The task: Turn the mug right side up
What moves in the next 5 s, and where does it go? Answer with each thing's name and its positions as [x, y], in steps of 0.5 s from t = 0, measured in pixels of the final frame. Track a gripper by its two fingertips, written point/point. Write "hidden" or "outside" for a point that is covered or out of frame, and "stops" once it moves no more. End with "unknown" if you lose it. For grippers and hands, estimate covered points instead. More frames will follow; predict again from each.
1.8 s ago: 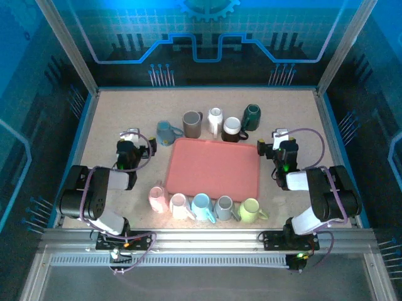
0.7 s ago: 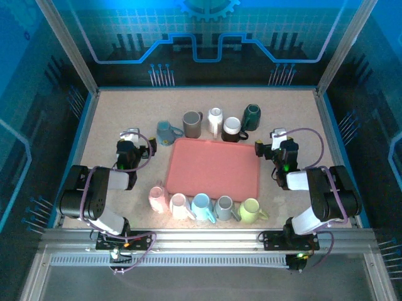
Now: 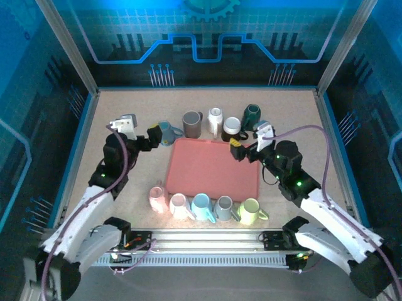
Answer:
pink patterned mug: [159, 198] [159, 198] [159, 198] [157, 198] [156, 197] [153, 186] [162, 149] [183, 140] [185, 138] [185, 137] [209, 121]
robot's left gripper: [133, 127]/[156, 125] [134, 159]/[157, 149] [137, 201]/[161, 191] [147, 202]/[169, 191] [148, 206]/[168, 197] [144, 193]/[162, 186] [158, 150]/[174, 160] [176, 132]/[188, 152] [180, 131]/[190, 152] [179, 130]/[190, 151] [149, 140]/[171, 157]
robot's right gripper: [233, 138]/[255, 126] [239, 147]/[262, 143] [235, 175]/[257, 171] [235, 175]/[257, 171] [236, 176]/[257, 173] [235, 170]/[255, 166] [220, 143]/[232, 141] [204, 138]/[213, 148] [195, 141]/[200, 150] [198, 144]/[199, 147] [218, 135]/[220, 135]

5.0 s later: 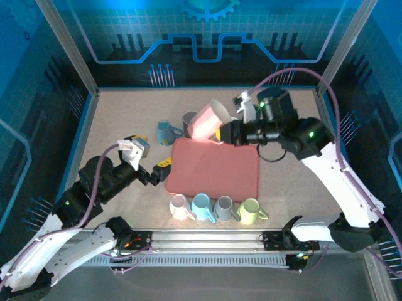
pink patterned mug: [209, 121] [198, 135] [189, 140] [182, 142] [182, 138] stops
pale pink mug: [180, 207] [180, 207] [180, 207] [180, 207] [180, 207] [180, 207] [180, 207] [180, 207] [180, 207] [180, 208] [173, 203]
robot's left gripper: [149, 139]/[172, 157] [137, 160]/[160, 158] [128, 170]/[151, 163] [127, 175]/[149, 167] [126, 177]/[149, 168] [130, 177]/[152, 170] [145, 199]/[167, 187] [160, 207]/[181, 191] [168, 212]/[185, 194] [172, 217]/[187, 200] [169, 215]/[181, 201]
robot's right gripper: [218, 134]/[220, 134] [207, 149]/[210, 146] [198, 151]/[200, 149] [190, 151]/[192, 149] [188, 150]/[195, 143] [190, 144]/[202, 134] [224, 150]/[239, 143] [242, 165]/[258, 159] [247, 170]/[263, 164] [249, 172]/[265, 167] [248, 173]/[264, 168]

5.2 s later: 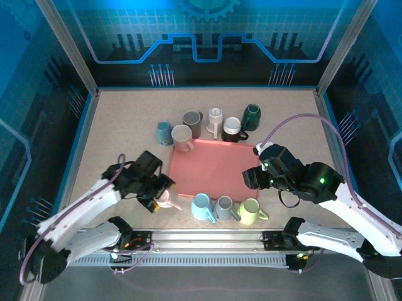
pale pink mug: [166, 196] [177, 151] [195, 136] [195, 138] [195, 141] [197, 141] [200, 139] [219, 137] [207, 142] [203, 141] [202, 140]
robot's left gripper: [161, 204]/[172, 189] [172, 151]/[179, 147] [194, 134]/[195, 134] [194, 136]/[195, 136] [192, 138]/[193, 139] [196, 140]/[196, 141] [179, 143]/[186, 141] [147, 158]/[165, 151] [147, 163]/[166, 156] [145, 167]/[164, 161] [143, 172]/[161, 165]
robot's right gripper: [247, 174]/[263, 168] [224, 162]/[234, 155] [213, 156]/[218, 151] [213, 157]/[217, 154] [216, 163]/[221, 160] [208, 152]/[209, 152] [213, 150]/[214, 149] [228, 146]/[229, 145] [215, 149]/[216, 148] [210, 148]/[211, 147] [204, 149]/[214, 144]

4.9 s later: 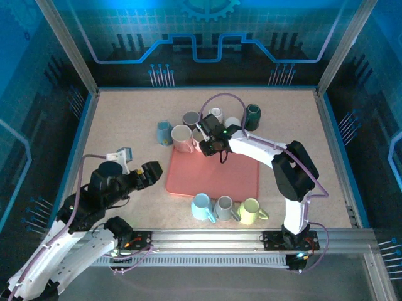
light blue mug: [202, 208] [202, 208] [202, 208] [202, 208] [202, 208] [202, 209] [196, 208] [188, 175] [190, 147] [196, 145] [195, 145]
robot's left gripper: [143, 171]/[161, 165] [148, 176]/[167, 168] [170, 193]/[192, 183] [189, 201]/[211, 190] [189, 209]/[210, 198] [192, 211]/[209, 201] [187, 209]/[201, 200] [178, 178]/[192, 170] [180, 147]/[187, 146] [188, 144]/[191, 145] [188, 146]/[192, 146]
robot's right gripper: [205, 149]/[212, 145] [212, 146]/[225, 140] [232, 158]/[245, 153] [242, 167]/[255, 161] [249, 171]/[263, 164] [249, 174]/[263, 167] [249, 175]/[262, 168] [241, 167]/[253, 159] [212, 153]/[221, 150] [210, 157]/[214, 156] [207, 156]/[207, 156]

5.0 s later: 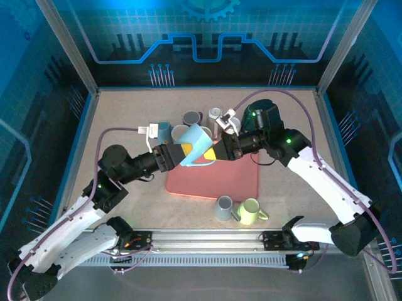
light blue mug: [195, 145] [220, 137] [222, 136] [225, 136] [224, 142] stops
robot's left gripper: [188, 146]/[192, 147] [166, 153]/[179, 151] [159, 160]/[175, 156] [158, 163]/[174, 159] [157, 164]/[174, 159] [155, 167]/[172, 162] [157, 169]/[175, 163] [181, 173]/[200, 169] [204, 191]/[228, 182] [208, 206]/[229, 190] [219, 207]/[237, 191]
robot's right gripper: [207, 156]/[207, 156] [229, 150]/[230, 149] [235, 148]/[237, 147] [234, 145]/[236, 144] [231, 154]/[233, 153] [226, 151]/[232, 148] [225, 146]/[236, 141] [235, 156]/[246, 151] [255, 170]/[269, 165] [267, 177]/[281, 173] [280, 183]/[293, 179]

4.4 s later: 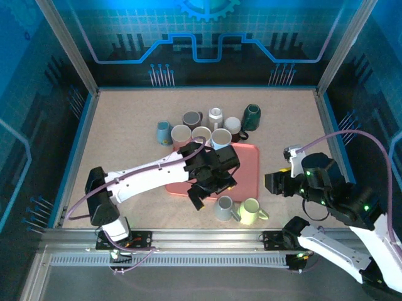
light gray mug: [225, 208] [224, 209] [224, 210] [224, 210] [214, 205] [193, 164] [201, 147] [205, 139] [203, 134] [228, 138] [248, 142]
robot's left gripper: [205, 205]/[228, 190] [219, 206]/[238, 190] [217, 211]/[234, 195] [216, 214]/[229, 201] [207, 208]/[219, 196] [183, 167]/[195, 159] [191, 144]/[198, 142] [198, 139]/[203, 138] [195, 137]/[203, 135] [171, 149]/[189, 146] [170, 147]/[191, 147]
robot's right gripper: [265, 176]/[279, 172] [278, 181]/[292, 177] [281, 186]/[295, 181] [281, 188]/[295, 182] [280, 188]/[294, 182] [241, 179]/[250, 174] [208, 165]/[212, 165] [218, 151]/[217, 152] [215, 148]/[214, 148] [241, 146]/[243, 145] [253, 154]/[255, 154]

